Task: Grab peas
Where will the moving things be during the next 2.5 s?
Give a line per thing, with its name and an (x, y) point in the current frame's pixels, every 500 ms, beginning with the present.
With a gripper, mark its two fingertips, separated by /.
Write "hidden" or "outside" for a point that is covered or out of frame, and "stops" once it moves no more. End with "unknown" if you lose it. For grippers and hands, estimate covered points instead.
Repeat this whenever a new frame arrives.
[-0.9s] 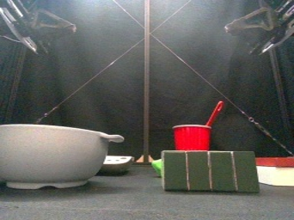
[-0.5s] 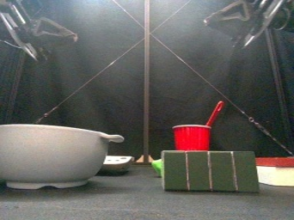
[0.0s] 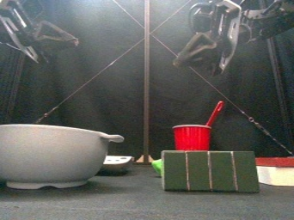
right gripper: (175, 64)/(175, 62) (187, 117)/(185, 115) (182, 132)/(181, 128) (179, 151)/(177, 144) (180, 166)/(177, 158) (183, 175)/(179, 167)

